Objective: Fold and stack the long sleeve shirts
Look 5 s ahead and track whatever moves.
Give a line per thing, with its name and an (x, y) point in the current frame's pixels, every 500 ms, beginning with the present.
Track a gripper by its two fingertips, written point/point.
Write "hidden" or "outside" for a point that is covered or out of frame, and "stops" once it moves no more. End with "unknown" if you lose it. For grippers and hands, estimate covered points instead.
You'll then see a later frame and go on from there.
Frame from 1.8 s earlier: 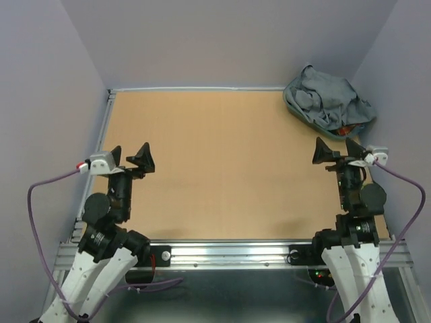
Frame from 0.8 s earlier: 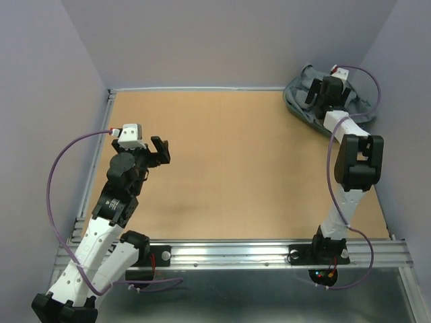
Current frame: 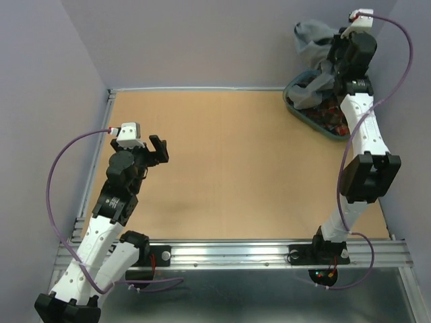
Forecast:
grey long sleeve shirt: (318, 65) (259, 120) (203, 172) (203, 172) (203, 172) (209, 168) (215, 164) (222, 160) (226, 159) (228, 163) (228, 164)
robot's left gripper: (140, 142)/(164, 140) (133, 143)/(158, 140) (129, 149)/(152, 142) (156, 188)/(170, 175) (158, 195)/(169, 181) (157, 182)/(165, 173) (155, 160)/(165, 149) (160, 175)/(171, 164) (170, 178)/(177, 170) (174, 174)/(178, 169) (176, 171)/(177, 170)
robot's right gripper: (333, 39)/(333, 39) (246, 32)/(246, 32) (236, 155)/(251, 144) (232, 188)/(245, 179) (229, 205)/(238, 197) (239, 184)/(239, 184) (258, 145)/(258, 145) (249, 171)/(260, 162) (223, 191)/(231, 179) (221, 180)/(230, 168) (219, 178)/(228, 163)

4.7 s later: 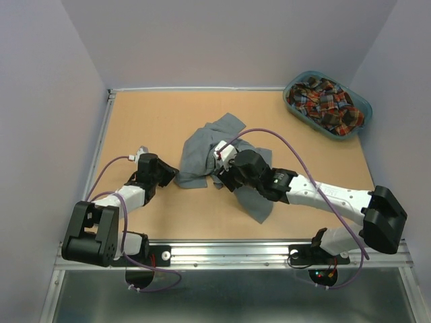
grey long sleeve shirt: (228, 164) (228, 164) (228, 164) (228, 164) (228, 163) (231, 162) (232, 161) (233, 161) (235, 160) stops
robot's left gripper: (175, 173)/(177, 170) (176, 170)/(177, 169) (169, 167)/(175, 161) (153, 167)/(166, 154) (150, 169)/(163, 157) (156, 177)/(169, 165) (166, 172)/(175, 164) (181, 164)/(189, 160) (185, 155)/(190, 152) (186, 156)/(192, 152) (191, 157)/(197, 154)
robot's right gripper: (221, 177)/(230, 165) (210, 180)/(218, 165) (201, 196)/(204, 182) (192, 189)/(193, 181) (191, 183)/(191, 183) (190, 166)/(190, 166) (192, 163)/(192, 163) (197, 162)/(197, 162) (197, 162)/(197, 162) (200, 158)/(200, 158) (203, 158)/(203, 158)

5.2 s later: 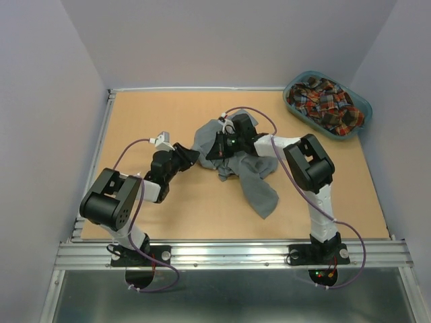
grey long sleeve shirt: (238, 158) (239, 158) (241, 158) (232, 151) (215, 154) (206, 139) (200, 103) (207, 160) (204, 166) stops
robot's left gripper: (194, 154)/(199, 151) (200, 154)/(203, 153) (200, 148)/(200, 148) (187, 112)/(187, 112) (174, 112)/(174, 112) (177, 79)/(177, 79) (190, 41)/(190, 41) (170, 150)/(170, 150) (159, 166)/(159, 166) (156, 166)/(156, 166) (155, 167)/(155, 167)
robot's right gripper: (206, 158)/(206, 158) (207, 158)/(207, 158) (207, 156)/(215, 156) (234, 144)/(251, 138) (240, 171)/(251, 167) (233, 168)/(233, 168) (216, 143)/(220, 138) (233, 169)/(246, 157) (237, 146)/(251, 139) (235, 140)/(250, 140) (242, 140)/(242, 140)

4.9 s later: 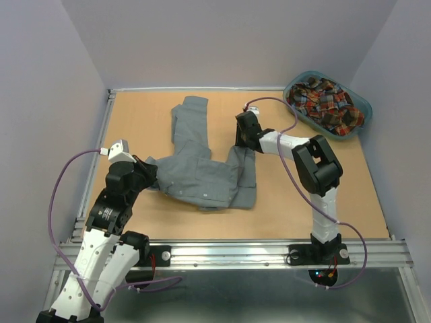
grey long sleeve shirt: (204, 166) (199, 151) (176, 67) (198, 132) (193, 145) (193, 145) (193, 145) (192, 145) (192, 146) (192, 147) (193, 165)
robot's left gripper: (155, 166)/(155, 166) (146, 141)/(146, 141) (89, 46)/(89, 46) (129, 156)/(132, 152) (118, 159)/(135, 145) (161, 123)/(179, 115) (164, 116)/(178, 112) (169, 121)/(178, 118) (176, 118)/(176, 118) (210, 121)/(210, 121) (221, 218)/(225, 221)
robot's right gripper: (239, 140)/(245, 141) (242, 111)/(242, 111) (273, 32)/(273, 32) (269, 141)/(274, 141) (270, 162)/(284, 163) (267, 170)/(281, 170) (266, 170)/(279, 169) (266, 171)/(279, 170) (266, 170)/(280, 169) (274, 153)/(290, 152) (276, 142)/(292, 142)

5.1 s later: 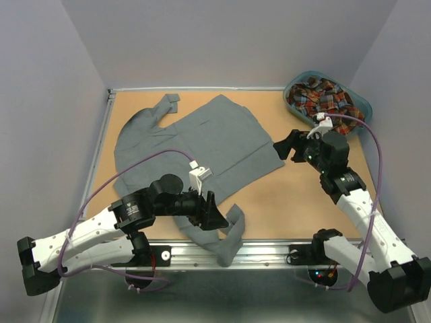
grey long sleeve shirt: (193, 168) (193, 168) (194, 168) (199, 169) (213, 171) (214, 172) (214, 172) (214, 172) (214, 172) (214, 172) (211, 171)
robot's left gripper: (218, 216)/(229, 225) (186, 173)/(207, 172) (148, 169)/(163, 156) (154, 164)/(168, 153) (171, 173)/(187, 165) (156, 116)/(175, 112) (167, 105)/(184, 108) (178, 100)/(193, 106) (184, 108)/(187, 109) (180, 107)/(180, 107) (143, 90)/(143, 90)
robot's right gripper: (273, 144)/(289, 143) (260, 152)/(275, 152) (259, 156)/(272, 157) (264, 166)/(277, 170) (279, 174)/(293, 179) (265, 160)/(279, 161) (257, 169)/(271, 169) (254, 173)/(268, 172) (255, 176)/(269, 176) stops

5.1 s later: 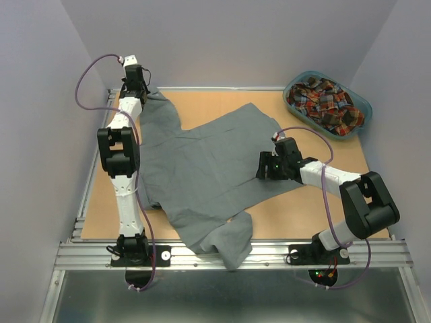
grey long sleeve shirt: (210, 170) (210, 170) (210, 170) (208, 164) (206, 157) (204, 150) stops
robot's left gripper: (138, 91)/(139, 90) (121, 109)/(138, 98) (152, 160)/(169, 150) (155, 154)/(171, 144) (152, 125)/(167, 117) (142, 127)/(160, 117) (144, 178)/(161, 166) (153, 188)/(165, 176) (155, 192)/(166, 181) (148, 194)/(159, 182) (154, 189)/(161, 182)
robot's right gripper: (256, 176)/(270, 176) (258, 170)/(273, 170) (259, 172)/(273, 172) (258, 177)/(272, 177) (248, 160)/(262, 161) (236, 166)/(250, 163) (259, 164)/(275, 165) (275, 162)/(293, 172) (276, 163)/(290, 174) stops

